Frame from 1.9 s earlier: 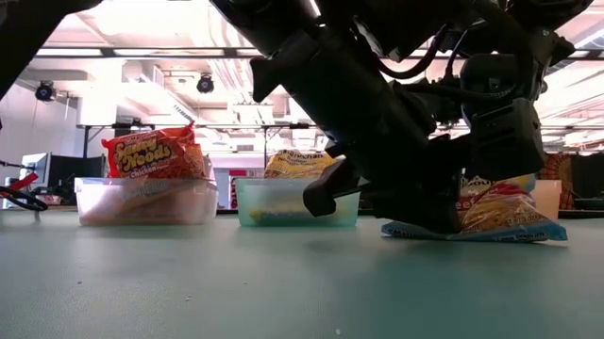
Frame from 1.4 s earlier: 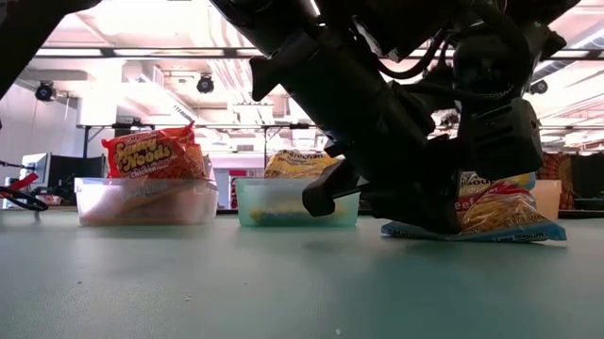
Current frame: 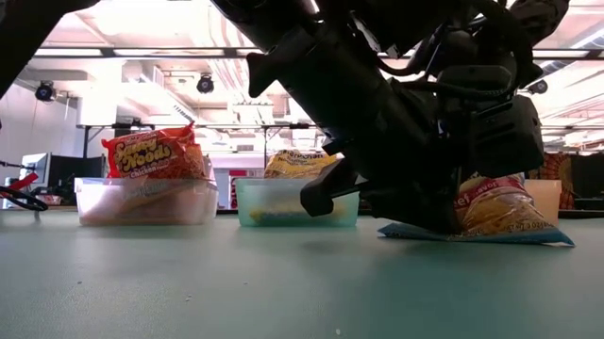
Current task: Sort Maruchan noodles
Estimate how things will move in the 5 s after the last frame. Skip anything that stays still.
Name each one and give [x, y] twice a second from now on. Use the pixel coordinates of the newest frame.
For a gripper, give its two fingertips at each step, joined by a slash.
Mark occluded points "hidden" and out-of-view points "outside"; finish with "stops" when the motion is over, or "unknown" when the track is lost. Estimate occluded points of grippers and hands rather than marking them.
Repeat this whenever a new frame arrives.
blue-edged Maruchan beef ramen packet: [480, 209] [481, 209] [481, 209] [440, 202] [427, 190] [412, 169] [434, 153] [484, 158] [506, 175] [505, 184] [505, 184]
robot's left gripper: [445, 256]/[445, 256] [444, 226]/[444, 226] [417, 204]/[417, 204] [409, 202]/[409, 202] [405, 203]/[405, 203] [405, 203]/[405, 203] [405, 202]/[405, 202] [405, 202]/[405, 202] [405, 204]/[405, 204] [400, 212]/[400, 212] [325, 191]/[325, 191]
robot's right gripper: [454, 201]/[456, 210] [458, 194]/[458, 202] [460, 199]/[460, 202] [427, 191]/[428, 192] [409, 168]/[409, 168] [405, 137]/[405, 137] [426, 118]/[426, 118] [473, 133]/[473, 133] [507, 155]/[503, 154] [465, 124]/[463, 123] [442, 94]/[443, 97]

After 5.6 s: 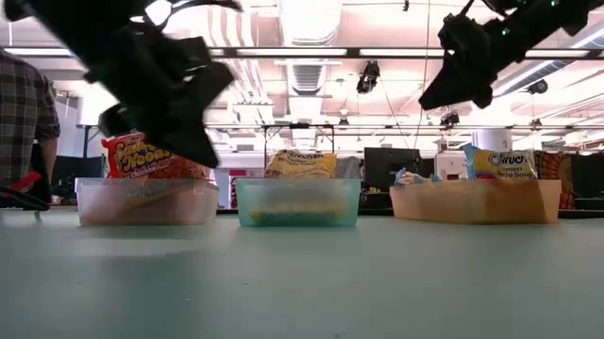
robot's left gripper: [219, 166]/[219, 166] [169, 152]/[169, 152] [154, 132]/[154, 132] [148, 130]/[148, 130] [146, 131]/[146, 131] [146, 132]/[146, 132] [144, 134]/[144, 134] [143, 136]/[143, 136] [143, 136]/[143, 136] [149, 109]/[149, 109] [139, 135]/[139, 135]
robot's right gripper: [419, 104]/[421, 108] [422, 137]/[425, 141] [423, 147]/[426, 152] [424, 138]/[426, 144] [425, 130]/[427, 136] [426, 133]/[427, 139] [434, 112]/[435, 118] [458, 50]/[457, 58] [463, 43]/[461, 52] [457, 54]/[455, 62] [456, 56]/[455, 65]

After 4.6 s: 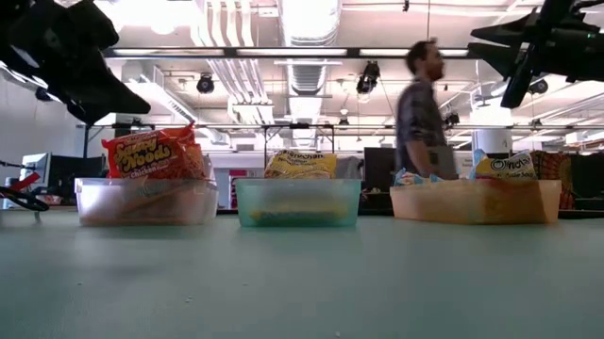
robot's left gripper: [149, 108]/[149, 107] [138, 128]/[138, 128] [140, 106]/[140, 106] [145, 95]/[145, 95] stops

